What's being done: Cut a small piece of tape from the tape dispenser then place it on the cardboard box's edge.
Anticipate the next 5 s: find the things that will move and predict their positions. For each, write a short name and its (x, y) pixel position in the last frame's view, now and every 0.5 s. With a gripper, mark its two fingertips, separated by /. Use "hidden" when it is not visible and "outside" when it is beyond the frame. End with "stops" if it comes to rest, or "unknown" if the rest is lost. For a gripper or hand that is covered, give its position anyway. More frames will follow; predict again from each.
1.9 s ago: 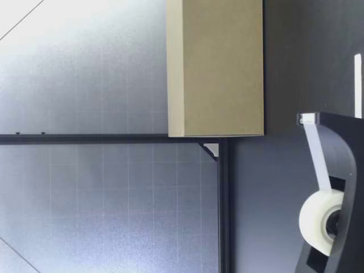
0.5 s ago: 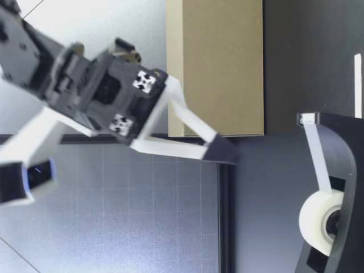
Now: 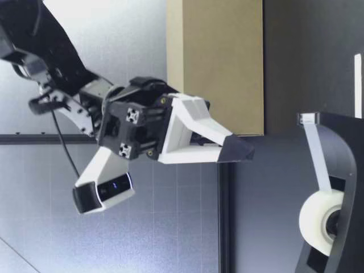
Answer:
small piece of translucent tape: (314, 143) (314, 143) (314, 143) (314, 143) (312, 143) (292, 139) (296, 113) (300, 86) (330, 72) (238, 78) (196, 101)
robot's left gripper: outside outside outside outside outside outside outside outside outside outside (111, 257)/(109, 261)
robot's right gripper: (228, 155)/(228, 155) (244, 168)/(260, 159) (267, 166)/(285, 155) (280, 164)/(295, 156) (286, 159)/(289, 157) (261, 157)/(263, 156) (263, 113)/(266, 113) (270, 107)/(272, 107) (298, 93)/(299, 92) (213, 94)/(214, 93) (106, 114)/(107, 114)

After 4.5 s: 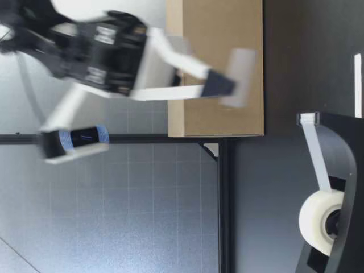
small piece of translucent tape: (238, 78) (196, 101) (154, 125) (111, 148) (110, 148) (107, 148) (105, 150) (123, 139) (155, 131) (176, 129) (181, 130)
robot's left gripper: outside (111, 257)/(109, 261) (93, 192)/(82, 198) (91, 180)/(80, 184) (90, 181)/(84, 183) (89, 182)/(88, 182) (90, 182)/(90, 182) (113, 167)/(112, 166) (154, 147)/(153, 147) (166, 150)/(166, 149) (175, 151)/(175, 150)
robot's right gripper: (213, 94)/(214, 93) (106, 114)/(107, 114) (73, 140)/(75, 140) (83, 151)/(84, 151) (81, 152)/(82, 152) (77, 152)/(78, 152) (70, 154)/(85, 151) (63, 111)/(77, 107) (90, 88)/(91, 86) (136, 113)/(136, 113) (162, 123)/(162, 123)

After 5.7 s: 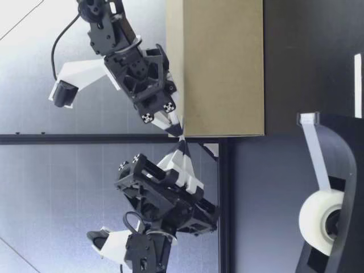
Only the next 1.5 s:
robot's left gripper: (181, 153)/(180, 152) (190, 171)/(170, 156) (154, 174)/(141, 160) (103, 181)/(98, 179)
robot's right gripper: (171, 129)/(171, 128) (164, 131)/(164, 131) (99, 130)/(99, 130) (69, 98)/(70, 98)

